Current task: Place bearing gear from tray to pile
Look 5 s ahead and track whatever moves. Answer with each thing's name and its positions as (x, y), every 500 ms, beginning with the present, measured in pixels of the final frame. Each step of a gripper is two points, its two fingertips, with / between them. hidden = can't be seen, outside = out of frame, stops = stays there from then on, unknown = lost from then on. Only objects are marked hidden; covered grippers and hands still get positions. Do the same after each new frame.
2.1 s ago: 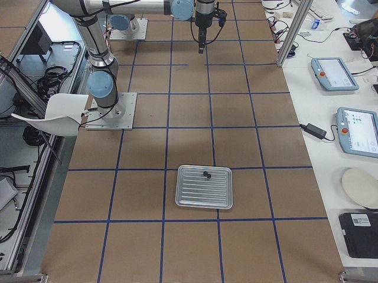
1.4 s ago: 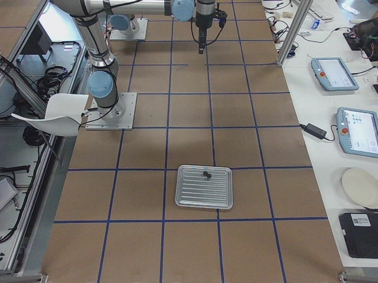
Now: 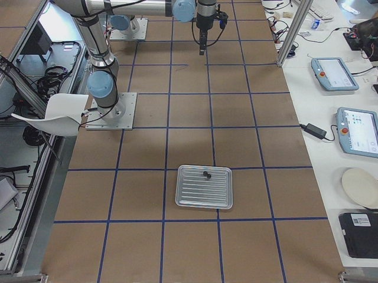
robot's right gripper: (202, 44)/(201, 54) (205, 51)/(204, 62) (211, 80)/(210, 93) (220, 128)/(217, 143) (220, 157)/(216, 173) (218, 164)/(214, 180) (215, 168)/(211, 182) (214, 169)/(210, 182) stops

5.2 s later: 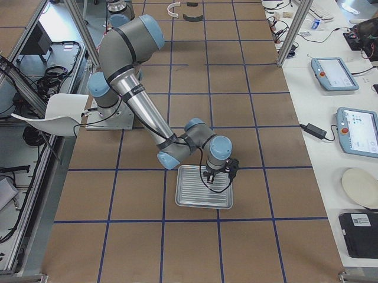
small black bearing gear: (209, 176) (209, 176) (213, 165) (217, 151) (218, 122) (213, 83) (204, 73) (196, 62) hidden hidden hidden
robot's left gripper: outside outside outside outside outside outside outside outside outside/(199, 1) (190, 20)/(191, 28) (190, 43)/(192, 51)
robot's right gripper: (212, 171)/(210, 179) (211, 173)/(210, 179) (211, 174)/(210, 178) (215, 164)/(214, 168) (220, 118)/(220, 122) (211, 73)/(211, 76) (198, 58)/(199, 60) (197, 55)/(197, 59) (205, 52)/(207, 62) (213, 78)/(215, 89) (211, 115)/(215, 128)

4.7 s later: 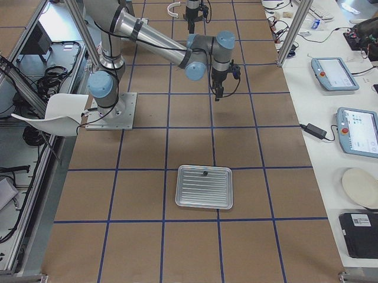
small black bearing gear: (205, 173) (205, 173) (205, 173) (205, 173) (205, 173) (205, 173) (205, 173) (205, 173) (207, 165) (209, 158) (208, 130)
robot's left gripper: (189, 31)/(190, 38) (191, 47)/(193, 55) (193, 52)/(195, 60) (194, 54)/(195, 62) (194, 57)/(195, 62) (196, 56)/(196, 58) (203, 36)/(204, 38) (204, 14)/(205, 16) (201, 3)/(201, 4) (197, 5)/(197, 7) (196, 6)/(196, 7)
robot's right gripper: (214, 90)/(217, 102) (208, 128)/(213, 142) (205, 158)/(213, 170) (207, 169)/(216, 180) (202, 167)/(211, 178) (202, 169)/(210, 179) (202, 169)/(209, 179) (202, 170)/(208, 178) (203, 172)/(206, 176) (206, 163)/(208, 167) (212, 128)/(214, 131)

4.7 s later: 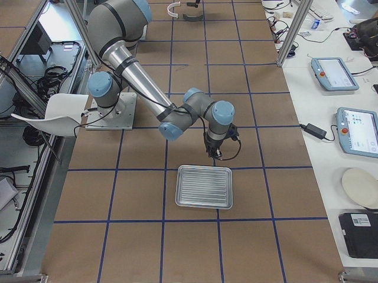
small black bearing gear: (210, 155) (207, 115) (202, 77) (192, 62) stops
robot's left gripper: (196, 6)/(196, 7) (196, 6)/(196, 7) (197, 2)/(197, 7) (198, 3)/(198, 9) (197, 4)/(198, 10) (198, 6)/(199, 12) (200, 17)/(201, 24) (196, 39)/(196, 47) (192, 51)/(193, 60) (193, 55)/(194, 64) (193, 59)/(193, 62)
robot's right gripper: (208, 152)/(210, 156) (212, 112)/(214, 115) (202, 75)/(202, 78) (190, 57)/(189, 59) (190, 55)/(190, 58) (200, 50)/(200, 59) (204, 48)/(204, 59) (204, 34)/(202, 45) (204, 35)/(203, 46) (203, 34)/(204, 46) (199, 33)/(202, 44)

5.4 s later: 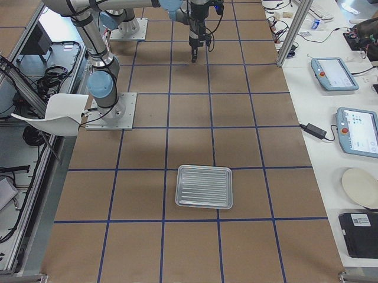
robot's left gripper: (193, 59)/(194, 61) (200, 44)/(200, 46) (201, 18)/(201, 20) (199, 4)/(198, 6) (198, 2)/(198, 3) (197, 4)/(196, 6) outside/(197, 5) outside/(201, 4) outside/(205, 0) outside outside

